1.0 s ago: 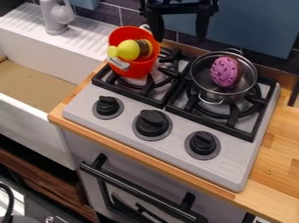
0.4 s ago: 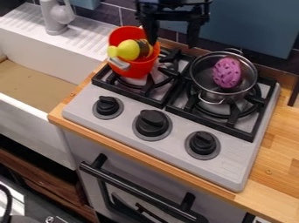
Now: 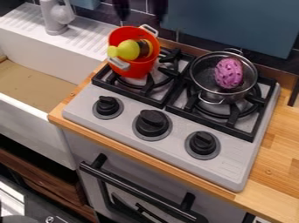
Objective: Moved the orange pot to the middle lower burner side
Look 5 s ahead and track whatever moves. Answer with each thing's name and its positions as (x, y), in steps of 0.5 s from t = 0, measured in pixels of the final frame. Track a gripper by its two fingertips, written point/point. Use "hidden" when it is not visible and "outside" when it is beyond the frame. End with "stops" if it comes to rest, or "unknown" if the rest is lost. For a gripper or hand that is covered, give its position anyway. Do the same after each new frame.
orange pot with grey handles: (134, 51) (134, 51) (134, 51) (134, 51) (134, 51) (133, 50) (133, 49) (134, 46) (137, 38) (140, 50) (147, 61)
yellow mustard bottle: (131, 49) (131, 49) (131, 49) (132, 50) (132, 50) (131, 48) (131, 46) (130, 43) (133, 33) (136, 45) (143, 58)
black robot gripper: (123, 20)/(159, 22) (102, 7)/(137, 11) (95, 15)/(128, 20) (94, 26)/(126, 31) (93, 37)/(125, 41) (98, 40)/(121, 43) (103, 43)/(116, 45) (107, 44)/(113, 45) (110, 36)/(116, 37) (112, 47)/(118, 49) (117, 61)/(124, 62)

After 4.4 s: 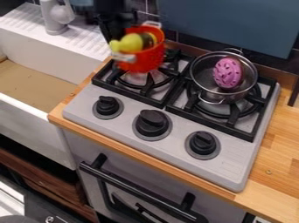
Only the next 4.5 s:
orange pot with grey handles: (138, 47) (146, 59) (153, 71) (158, 75) (155, 78) stops
yellow mustard bottle: (134, 42) (142, 55) (149, 68) (155, 72) (152, 75) (152, 76) (155, 77) (157, 78) stops
black robot gripper: (111, 45)/(117, 46) (116, 58)/(123, 60) (121, 72)/(129, 73) (126, 77)/(134, 78) (123, 81)/(131, 81) (123, 80)/(132, 80) (120, 75)/(137, 74) (112, 70)/(146, 66) (107, 48)/(145, 44) (119, 23)/(156, 23)

